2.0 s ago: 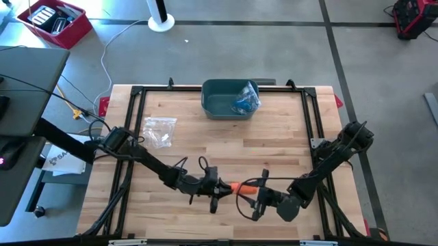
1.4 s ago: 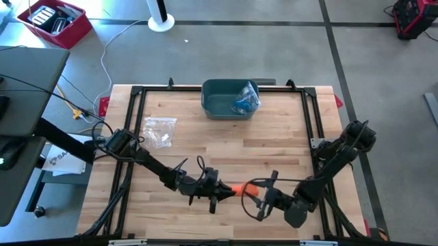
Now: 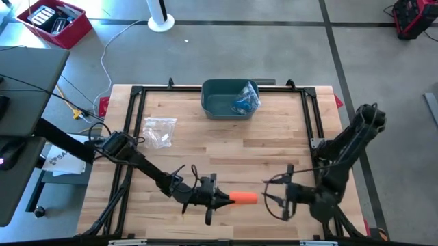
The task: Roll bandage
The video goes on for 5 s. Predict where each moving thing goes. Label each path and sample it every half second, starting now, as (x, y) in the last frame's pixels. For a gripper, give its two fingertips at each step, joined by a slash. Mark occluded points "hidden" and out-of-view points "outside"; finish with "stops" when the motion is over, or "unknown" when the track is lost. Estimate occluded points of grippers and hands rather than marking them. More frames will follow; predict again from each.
orange bandage roll: (243, 198) (246, 201) (247, 211) (247, 214) (248, 211) (249, 208) (248, 203) (243, 200) (238, 191) (234, 183) (233, 187)
robot's left gripper: (235, 200)/(235, 200) (237, 205)/(237, 206) (239, 213)/(238, 214) (238, 218)/(238, 219) (239, 215)/(238, 218) (242, 209)/(241, 217) (241, 208)/(241, 209) (236, 206)/(236, 206) (229, 194)/(229, 195) (226, 186)/(226, 186) (225, 188)/(225, 189)
robot's right gripper: (260, 192)/(262, 182) (261, 208)/(261, 199) (263, 215)/(262, 205) (260, 213)/(260, 203) (254, 208)/(254, 208) (255, 201)/(254, 200) (254, 197)/(255, 194) (258, 205)/(258, 198) (257, 206)/(257, 198) (238, 198)/(236, 185) (237, 196)/(233, 183)

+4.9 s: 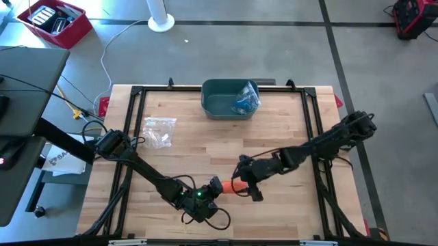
orange bandage roll: (233, 187) (233, 190) (233, 189) (233, 185) (240, 171) (243, 166) stops
clear plastic bag: (159, 132) (159, 132) (159, 132) (159, 132) (159, 132) (159, 132) (159, 132) (172, 145) (204, 177) (211, 183) (214, 187)
robot's left gripper: (225, 188)/(225, 189) (225, 190)/(224, 190) (226, 188)/(226, 188) (225, 184)/(224, 187) (201, 167)/(202, 172) (185, 167)/(187, 172) (164, 138)/(167, 141) (170, 139)/(172, 140) (188, 166)/(189, 168) (198, 160)/(200, 164) (212, 168)/(212, 173)
robot's right gripper: (235, 192)/(232, 179) (235, 201)/(230, 190) (239, 206)/(232, 196) (236, 197)/(233, 191) (243, 171)/(243, 165) (251, 170)/(251, 159) (247, 181)/(247, 169) (245, 188)/(245, 175) (243, 186)/(244, 174) (240, 188)/(240, 176) (238, 187)/(239, 175)

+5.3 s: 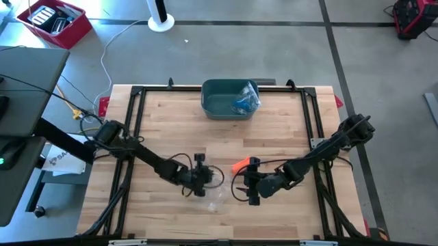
clear plastic bag: (216, 191) (220, 184) (221, 182) (223, 183) (221, 185) (221, 185) (225, 184) (228, 182) (227, 182) (232, 185) (234, 187)
robot's left gripper: (213, 172)/(213, 173) (221, 182)/(221, 183) (212, 179)/(213, 182) (206, 172)/(209, 179) (213, 181)/(215, 188) (212, 183)/(213, 185) (213, 181)/(213, 182) (215, 180)/(215, 180) (215, 182)/(215, 182) (219, 185)/(219, 185) (221, 187)/(221, 187)
robot's right gripper: (237, 187)/(237, 175) (226, 187)/(228, 176) (228, 182)/(228, 182) (228, 183)/(228, 183) (228, 183)/(228, 183) (228, 183)/(228, 183) (229, 183)/(229, 182) (226, 185)/(226, 176) (248, 178)/(249, 169) (228, 196)/(227, 187) (224, 190)/(223, 188)

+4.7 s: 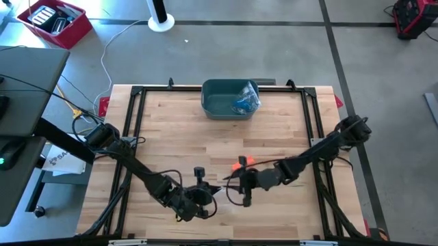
clear plastic bag: (234, 186) (235, 187) (235, 189) (234, 187) (234, 187) (235, 189) (234, 189) (233, 193) (231, 193) (231, 195) (227, 192)
robot's left gripper: (221, 187)/(221, 187) (221, 187)/(221, 187) (222, 189)/(222, 189) (223, 190)/(223, 190) (221, 193)/(221, 193) (222, 191)/(222, 191) (223, 192)/(223, 192) (220, 196)/(220, 196) stops
robot's right gripper: (223, 186)/(223, 180) (223, 189)/(223, 187) (224, 191)/(223, 185) (224, 188)/(224, 188) (231, 191)/(231, 191) (226, 194)/(226, 184) (224, 193)/(223, 191) (228, 195)/(228, 194) (248, 195)/(247, 193) (240, 195)/(239, 188) (233, 196)/(232, 187)

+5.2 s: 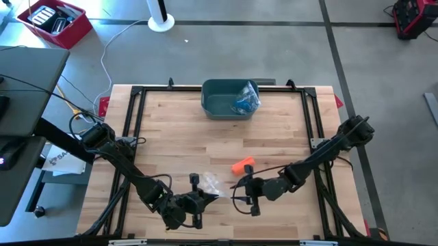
clear plastic bag: (224, 190) (231, 202) (231, 200) (232, 196) (230, 194) (227, 196) (230, 195) (233, 185) (235, 180) (237, 181) (237, 187)
robot's left gripper: (219, 196)/(219, 196) (220, 196)/(220, 196) (220, 197)/(220, 197) (220, 197)/(220, 197) (220, 197)/(220, 197) (220, 196)/(220, 196) (218, 190)/(218, 191) (224, 196)/(224, 202) (244, 183)/(244, 188) (240, 183)/(240, 188) (237, 185)/(237, 185)
robot's right gripper: (231, 197)/(230, 189) (230, 198)/(229, 190) (231, 197)/(230, 189) (229, 197)/(228, 189) (253, 197)/(252, 189) (247, 196)/(248, 191) (247, 201)/(247, 201) (250, 191)/(250, 191) (250, 191)/(250, 191) (250, 189)/(250, 189) (256, 189)/(256, 189)

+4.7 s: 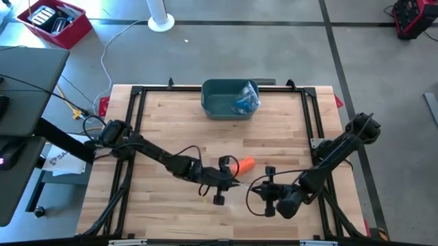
clear plastic bag: (237, 183) (237, 189) (237, 191) (237, 191) (238, 195) (238, 194) (237, 194) (237, 194) (236, 195) (239, 203) (236, 196)
robot's right gripper: (250, 190)/(250, 190) (254, 187)/(255, 186) (244, 187)/(244, 183) (238, 190)/(238, 187) (248, 189)/(248, 183) (239, 189)/(239, 189) (237, 192)/(237, 188) (242, 190)/(242, 185) (235, 189)/(235, 186) (239, 187)/(238, 179) (238, 190)/(238, 189)

